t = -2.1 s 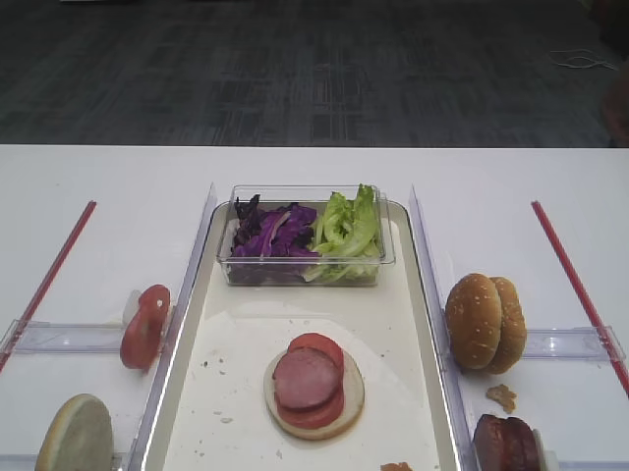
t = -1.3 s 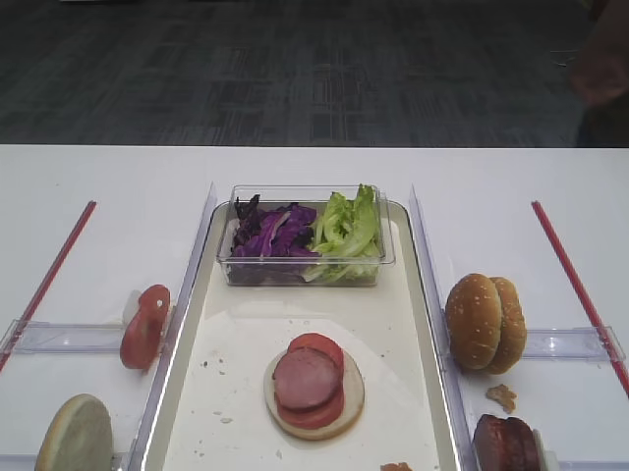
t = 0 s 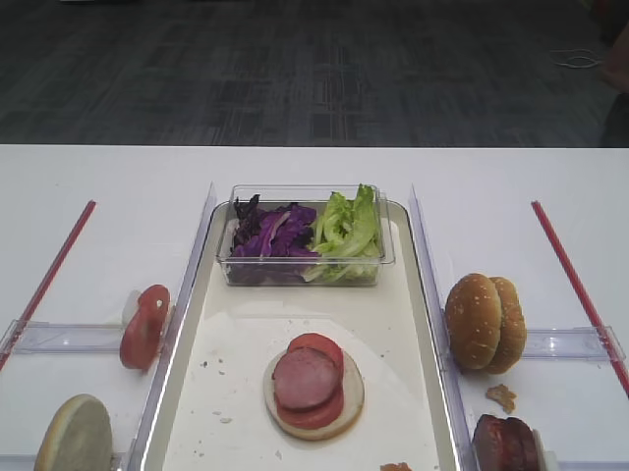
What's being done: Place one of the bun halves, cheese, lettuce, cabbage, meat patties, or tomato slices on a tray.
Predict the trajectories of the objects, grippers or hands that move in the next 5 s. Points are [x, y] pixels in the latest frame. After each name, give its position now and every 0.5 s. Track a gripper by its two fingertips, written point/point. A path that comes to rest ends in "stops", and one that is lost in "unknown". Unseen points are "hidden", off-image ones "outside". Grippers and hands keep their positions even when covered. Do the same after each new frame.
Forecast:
robot's left gripper: outside outside outside/[3, 180] [16, 158]/[63, 158] [49, 162]/[92, 162] [67, 166]/[110, 167] [171, 159]/[210, 163] [238, 177]/[274, 180] [247, 208]/[281, 211] [257, 230]/[286, 232] [264, 240]/[284, 241]

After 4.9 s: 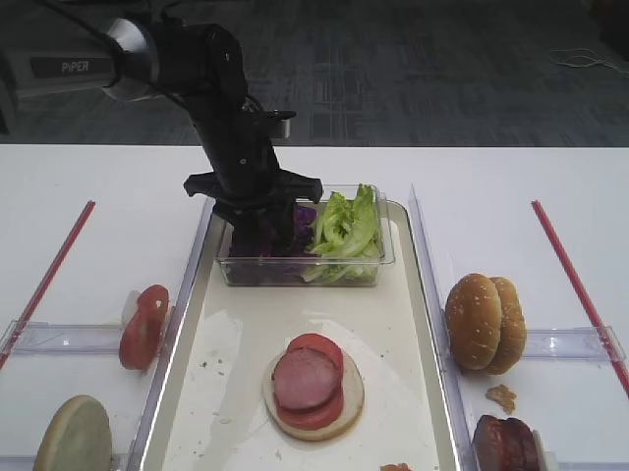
purple cabbage leaf: [276, 234] [276, 227] [275, 220] [274, 206] [275, 180] [277, 157] [283, 161] [281, 222] [288, 276] [301, 315] [314, 354]
robot's left gripper: [262, 239]/[286, 241] [271, 242]/[278, 243] [276, 221]/[281, 222] [279, 196]/[285, 196] [279, 164]/[285, 164] [283, 140]/[289, 140] [294, 136]/[301, 136] [288, 198]/[296, 199] [297, 293]/[304, 296] [317, 305]/[325, 308] [325, 336]/[332, 339]

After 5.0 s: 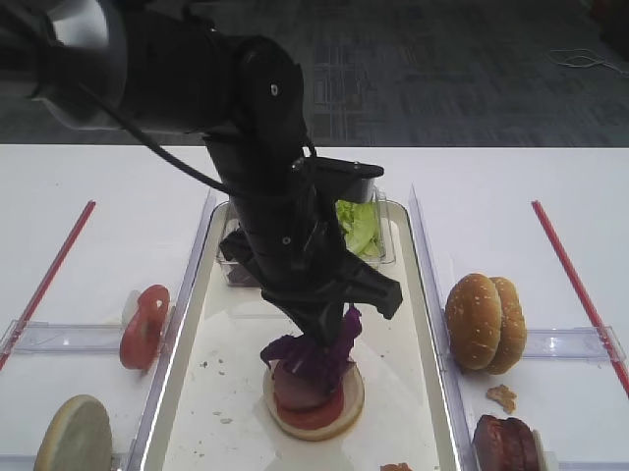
purple cabbage leaf: [314, 354] [314, 370] [314, 373] [316, 378] [316, 375] stops
robot's left gripper: [325, 336]/[332, 339] [322, 356]/[329, 359] [320, 358]/[330, 362] [299, 355]/[333, 370] [289, 352]/[328, 369] [287, 323]/[327, 340] [289, 289]/[329, 306] [252, 239]/[292, 251] [158, 184]/[198, 188] [65, 162]/[106, 165] [30, 159]/[72, 160]

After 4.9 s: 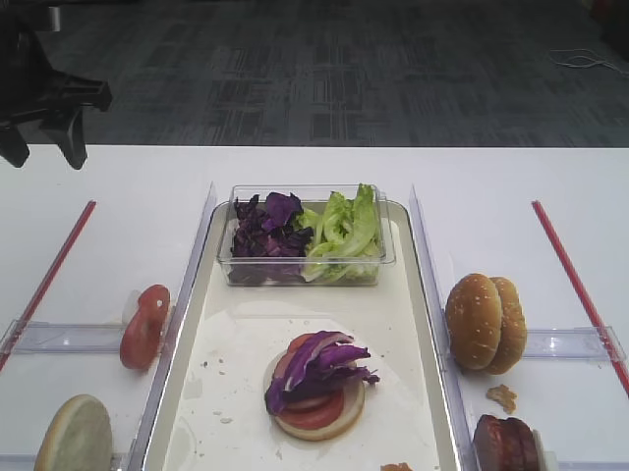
robot's left gripper: [30, 159]/[72, 160] [36, 159]/[78, 159] outside/[41, 164] outside outside outside outside stops

